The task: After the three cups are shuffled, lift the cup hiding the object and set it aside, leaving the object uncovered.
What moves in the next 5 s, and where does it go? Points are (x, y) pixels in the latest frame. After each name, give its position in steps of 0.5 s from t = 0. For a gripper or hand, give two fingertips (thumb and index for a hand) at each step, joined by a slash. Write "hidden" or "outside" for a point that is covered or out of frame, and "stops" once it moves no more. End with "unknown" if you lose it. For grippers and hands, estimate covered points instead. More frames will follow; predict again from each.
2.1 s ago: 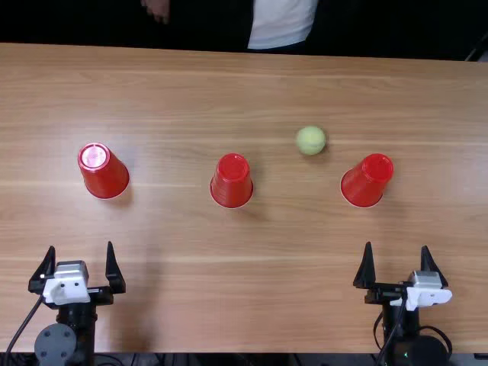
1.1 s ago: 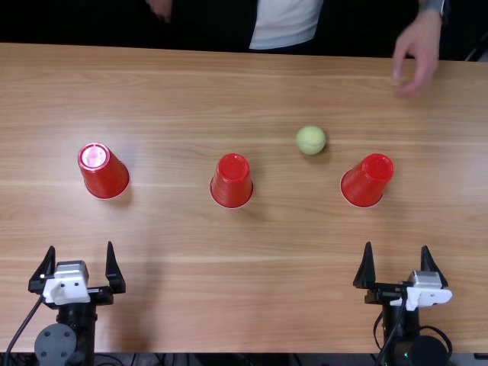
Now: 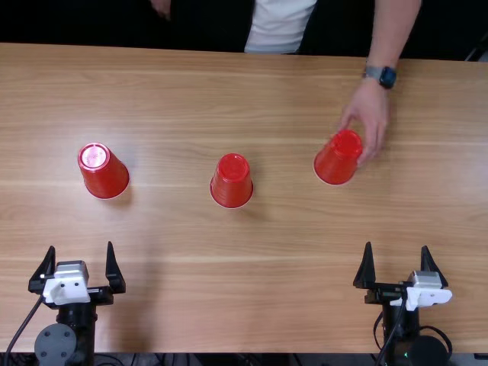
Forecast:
red plastic cup: (104, 172) (104, 172) (146, 176) (192, 180) (238, 185) (237, 185) (239, 181) (257, 156) (330, 167) (355, 184) (355, 183)
red plastic cup: (232, 181) (232, 181) (192, 178) (150, 174) (108, 171) (113, 171) stops
red plastic cup: (338, 158) (356, 181) (358, 183) (358, 183) (358, 183) (358, 183) (355, 185) (335, 197) (246, 188) (233, 184) (233, 181)
hand on the left: (169, 19)/(162, 16) (171, 16)/(163, 12) (189, 57)/(190, 60) (208, 101)/(218, 112) (228, 145)/(247, 163) (197, 86)/(204, 102) (220, 92)/(223, 113) (250, 115)/(267, 134) (323, 129)/(343, 144) (341, 133)/(363, 150) (268, 67)/(284, 81)
hand on the right: (340, 131)/(361, 162) (351, 150)/(394, 165) (275, 144)/(299, 159) (193, 136)/(195, 152) (111, 128)/(91, 146) (219, 92)/(215, 114) (342, 117)/(355, 141) (341, 144)/(338, 183) (238, 131)/(242, 171) (226, 111)/(234, 152) (283, 60)/(283, 84)

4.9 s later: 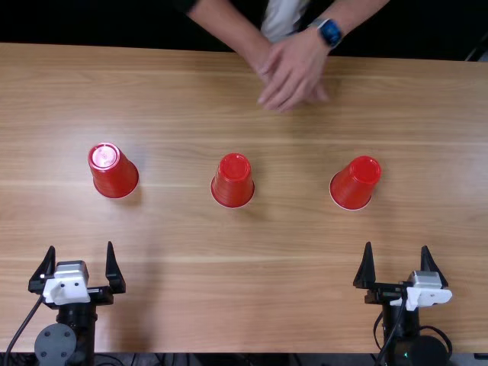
hand on the left: (303, 82)/(328, 100) (170, 25)/(163, 30) (166, 28)/(159, 34) (172, 37)/(166, 44) (174, 40)/(170, 48) stops
hand on the right: (259, 73)/(260, 102) (348, 25)/(345, 34) (346, 32)/(345, 39) (338, 43)/(338, 49) (333, 48)/(333, 55) stops
robot's left gripper: (56, 246)/(110, 242) (56, 246)/(110, 242) (46, 237)/(104, 233) (35, 220)/(102, 221) (31, 222)/(100, 222) (43, 207)/(110, 211) (52, 207)/(116, 211) (59, 206)/(120, 205) (59, 213)/(119, 211) stops
robot's right gripper: (369, 242)/(423, 245) (369, 242)/(423, 245) (385, 235)/(444, 239) (407, 217)/(474, 221) (396, 220)/(461, 221) (380, 230)/(442, 227) (359, 213)/(419, 203) (312, 187)/(366, 168) (249, 171)/(297, 145) (237, 170)/(281, 146) (223, 176)/(264, 151)

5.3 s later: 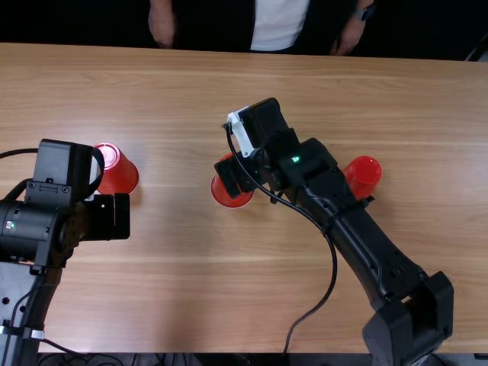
red plastic cup: (233, 181) (233, 181) (233, 181) (232, 181) (233, 178) (234, 173) (268, 200) (293, 233) (289, 230) (283, 225) (277, 220)
robot's left gripper: (59, 213)/(119, 211) (59, 213)/(119, 211) (59, 212)/(119, 211) (60, 212)/(119, 210) (62, 214)/(120, 213) (63, 215)/(122, 213) (63, 222)/(121, 220) (59, 228)/(119, 226) (58, 230)/(118, 228) stops
robot's right gripper: (220, 172)/(260, 148) (216, 177)/(255, 153) (211, 182)/(249, 158) (214, 182)/(245, 163) (218, 180)/(241, 166) (221, 173)/(245, 158) (258, 203)/(285, 186) (284, 235)/(310, 222) (274, 223)/(303, 207) (269, 225)/(306, 205) (297, 206)/(343, 189)

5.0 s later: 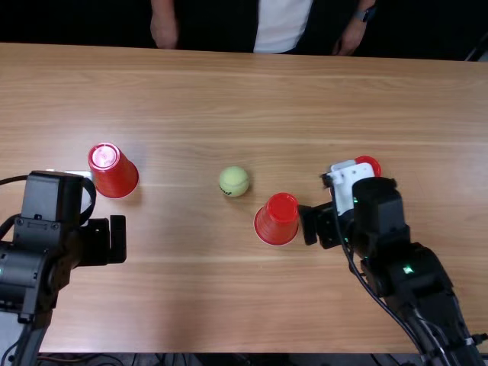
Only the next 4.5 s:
robot's left gripper: (56, 231)/(116, 229) (55, 236)/(116, 234) (59, 254)/(118, 252) (64, 280)/(119, 277) (64, 286)/(117, 283) (62, 248)/(117, 247) (69, 239)/(123, 240) stops
robot's right gripper: (297, 206)/(343, 189) (357, 226)/(412, 221) (371, 251)/(429, 248) (375, 278)/(432, 279) (373, 290)/(430, 291) (383, 256)/(442, 258) (373, 241)/(429, 243) (368, 242)/(422, 244) stops

